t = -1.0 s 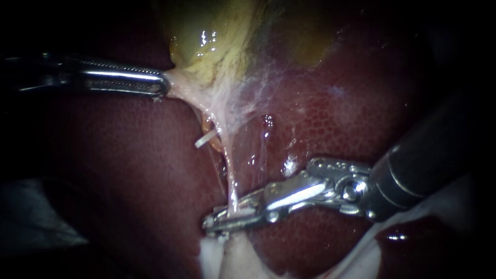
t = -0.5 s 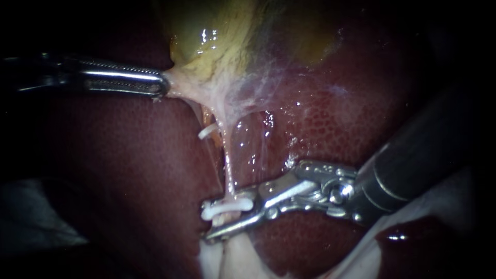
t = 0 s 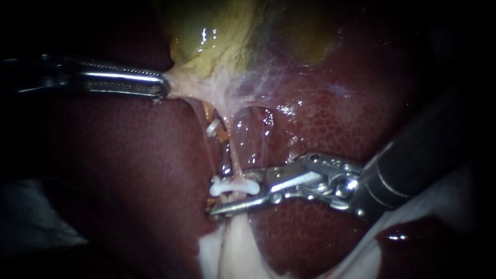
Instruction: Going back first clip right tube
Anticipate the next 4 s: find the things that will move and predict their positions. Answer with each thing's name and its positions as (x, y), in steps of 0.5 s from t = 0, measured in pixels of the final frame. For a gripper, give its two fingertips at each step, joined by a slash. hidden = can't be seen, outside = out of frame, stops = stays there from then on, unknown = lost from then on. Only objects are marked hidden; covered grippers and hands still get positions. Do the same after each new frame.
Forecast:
white surgical clip: (234, 187) (231, 179) (233, 187) (232, 196) (233, 190) (235, 192) (233, 193) (235, 195) (241, 198)
thin pink tube: (235, 157) (233, 157) (234, 160) (232, 162) (233, 159) (233, 160) (231, 161) (235, 163) (243, 165)
left gripper: (169, 81)/(167, 92) (170, 81)/(167, 93) (169, 81)/(167, 93) (169, 81)/(167, 93) (169, 81)/(167, 93) (167, 81)/(165, 94) (166, 81)/(164, 93) (178, 82)/(175, 94) (198, 85)/(195, 97)
right gripper: (212, 181)/(210, 213) (222, 169)/(216, 201) (220, 178)/(217, 212) (212, 188)/(211, 224) (222, 172)/(213, 205) (248, 170)/(240, 210) (282, 140)/(279, 186) (300, 132)/(299, 180) (305, 139)/(305, 187)

